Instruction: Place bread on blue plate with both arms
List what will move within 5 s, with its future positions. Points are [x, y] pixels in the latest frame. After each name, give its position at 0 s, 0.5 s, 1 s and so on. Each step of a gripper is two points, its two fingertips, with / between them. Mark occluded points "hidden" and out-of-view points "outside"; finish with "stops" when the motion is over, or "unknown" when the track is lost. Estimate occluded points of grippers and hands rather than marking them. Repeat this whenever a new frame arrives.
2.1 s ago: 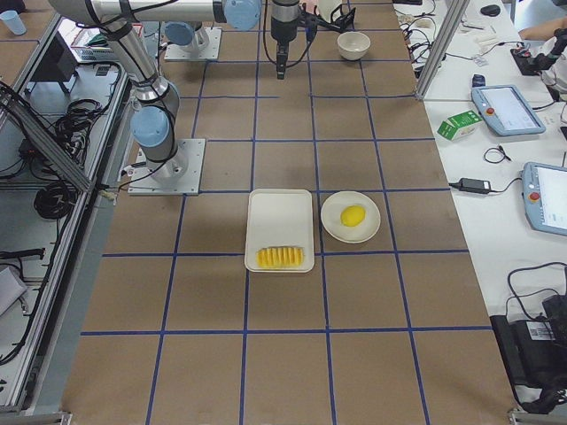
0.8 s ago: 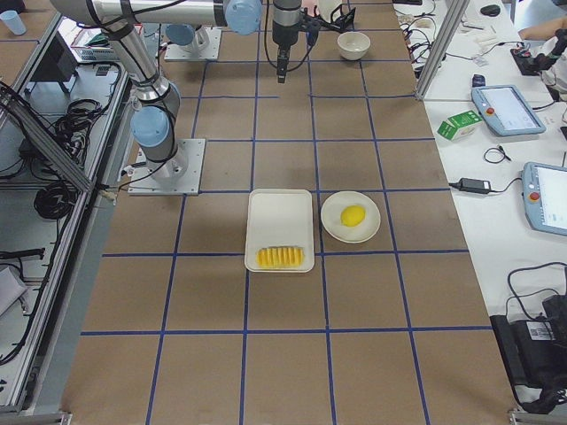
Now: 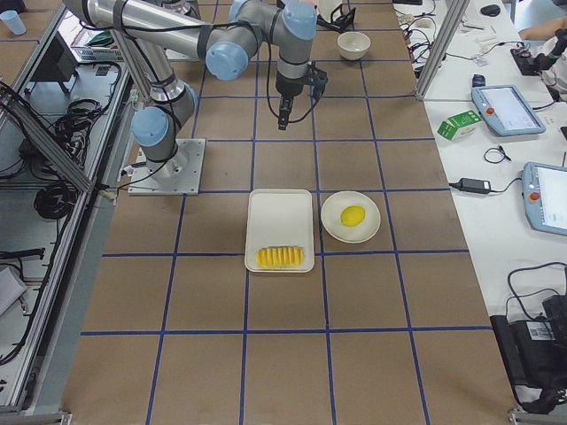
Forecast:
yellow ridged bread: [280, 257] [280, 257] [280, 257] [280, 257] [280, 257] [280, 257] [280, 257] [282, 242] [287, 215] [291, 188] [294, 158]
robot's right gripper: [282, 124]/[278, 146] [275, 171]/[275, 195] [273, 213]/[276, 238] [276, 231]/[280, 255] [278, 240]/[282, 265] [280, 244]/[283, 269] [283, 247]/[285, 271] [281, 252]/[281, 260] [280, 241]/[280, 245] [292, 198]/[291, 201] [302, 143]/[302, 146]

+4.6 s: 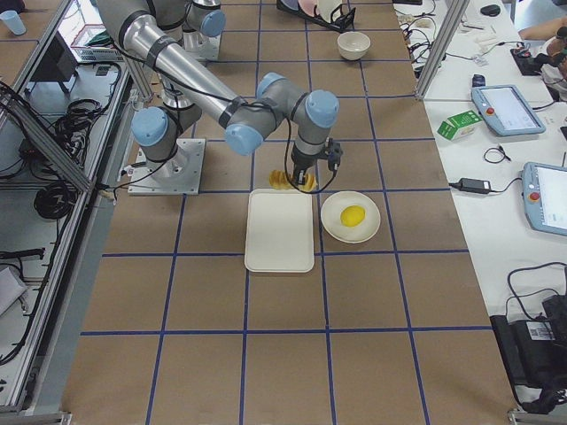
yellow ridged bread: [292, 181] [294, 150] [296, 120] [297, 103] [297, 101] [297, 99] [296, 100] [296, 99] [295, 98] [295, 97] [293, 93]
robot's left gripper: outside outside outside outside outside outside outside outside outside [309, 5]/[309, 5] [308, 43]/[308, 43]
robot's right gripper: [295, 182]/[295, 184] [303, 131]/[303, 134] [301, 106]/[301, 108] [299, 104]/[299, 106] [299, 104]/[299, 106] [299, 100]/[299, 103] [299, 101]/[299, 103] [299, 102]/[299, 104] [299, 100]/[299, 103] [296, 94]/[296, 96] [294, 87]/[294, 90]

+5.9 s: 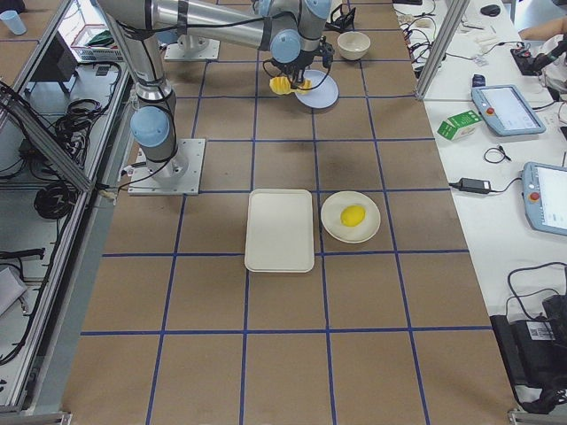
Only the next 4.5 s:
yellow ridged bread: [291, 85] [299, 85] [308, 85] [311, 84] [312, 84] [310, 88] stops
robot's left gripper: [301, 78]/[300, 79] [318, 51]/[301, 56] outside/[306, 1] outside outside outside stops
robot's right gripper: [294, 86]/[294, 88] [304, 89]/[304, 91] [311, 86]/[311, 88] [317, 80]/[317, 82] [314, 87]/[314, 89] [312, 85]/[312, 94] [320, 76]/[319, 92] [328, 69]/[327, 86] [309, 64]/[308, 82] [293, 58]/[290, 76]

